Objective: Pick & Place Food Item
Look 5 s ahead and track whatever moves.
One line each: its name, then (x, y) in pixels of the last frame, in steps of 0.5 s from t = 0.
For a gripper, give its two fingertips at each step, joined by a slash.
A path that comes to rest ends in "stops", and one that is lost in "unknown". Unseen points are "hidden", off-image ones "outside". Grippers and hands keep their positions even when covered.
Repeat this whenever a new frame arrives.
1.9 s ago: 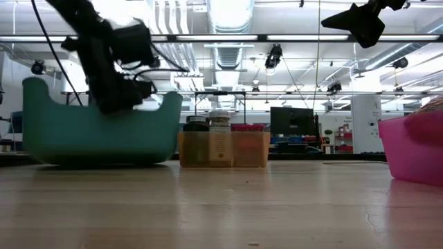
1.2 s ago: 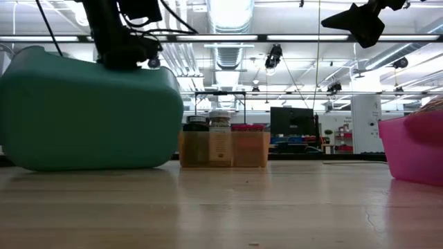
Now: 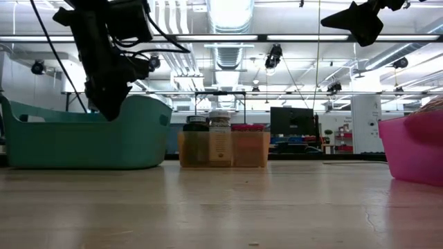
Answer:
metal spoon: (367, 163) (367, 163) (367, 163) (367, 163) (367, 163) (367, 163) (367, 163) (364, 164) (361, 157) (334, 103) (281, 69)
robot's left gripper: (118, 128)/(122, 129) (120, 119)/(125, 117) (151, 68)/(156, 54) (156, 68)/(165, 55) (158, 66)/(166, 55) (157, 66)/(166, 55) (155, 69)/(164, 59) (155, 69)/(164, 60) (157, 73)/(165, 65) (197, 48)/(204, 25) (216, 47)/(225, 20)
robot's right gripper: outside/(321, 23) outside/(321, 23) outside/(315, 24) (315, 58)/(323, 72) (347, 112)/(364, 115) (376, 155)/(389, 150) (372, 169)/(378, 166) (372, 167)/(373, 167) (364, 156)/(364, 156) (326, 102)/(326, 102) (286, 76)/(286, 76)

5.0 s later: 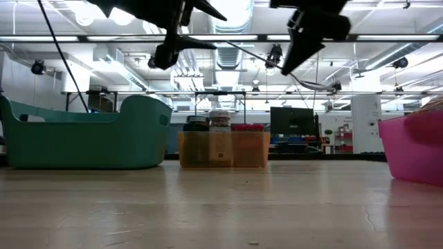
metal spoon: (281, 69) (257, 58) (247, 49) (247, 48) (246, 46) (243, 45) (242, 45) (242, 43) (238, 41) (238, 41) (238, 46)
robot's left gripper: (216, 47)/(225, 20) (218, 45)/(222, 15) (210, 50)/(214, 23) (211, 39)/(213, 24) (210, 35)/(212, 20) (210, 36)/(212, 21) (210, 33)/(210, 32) (212, 32)/(213, 24) (210, 38)/(213, 19) (211, 34)/(212, 33) (211, 38)/(211, 38)
robot's right gripper: (286, 76)/(286, 76) (263, 67)/(263, 67) (254, 59)/(254, 59) (254, 57)/(254, 57) (253, 55)/(253, 55) (250, 53)/(250, 53) (249, 52)/(249, 52) (247, 51)/(246, 51) (244, 49)/(243, 49) stops

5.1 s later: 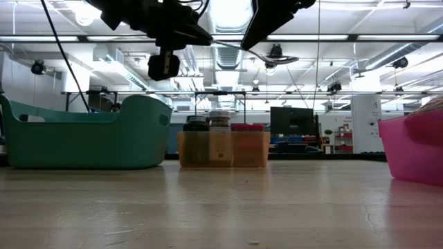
metal spoon: (237, 47) (205, 48) (146, 70) (116, 96) (95, 119) (83, 132) (75, 143) hidden hidden hidden hidden
robot's left gripper: (209, 42)/(209, 42) (185, 46)/(185, 46) (123, 59)/(123, 59) (92, 88)/(92, 88) (83, 117)/(83, 117) (77, 127)/(77, 127) (69, 145)/(70, 144) (71, 151)/(72, 152) (71, 151)/(73, 151) (64, 148)/(74, 147) (109, 97)/(118, 87)
robot's right gripper: (244, 49)/(243, 48) (236, 30)/(239, 34) (250, 36)/(252, 39) (267, 37)/(268, 38) (268, 36)/(269, 37) (270, 41)/(271, 42) (276, 52)/(276, 51) (278, 49)/(277, 49) (278, 49)/(277, 49) (277, 49)/(277, 49) (287, 30)/(286, 34)

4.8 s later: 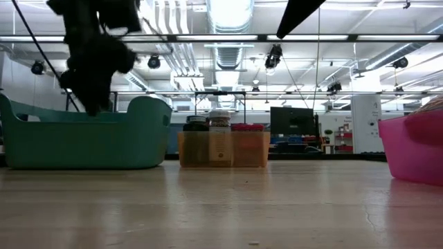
robot's left gripper: (90, 119)/(101, 112) (129, 74)/(133, 63) (135, 76)/(140, 67) (148, 74)/(150, 62) (133, 79)/(130, 63) (127, 98)/(123, 83) (123, 99)/(118, 84) stops
robot's right gripper: (279, 39)/(279, 40) (292, 10)/(293, 22) (316, 21)/(314, 33) (317, 27)/(315, 41) (344, 22)/(333, 44) (362, 35)/(345, 57) (370, 47)/(350, 66) stops

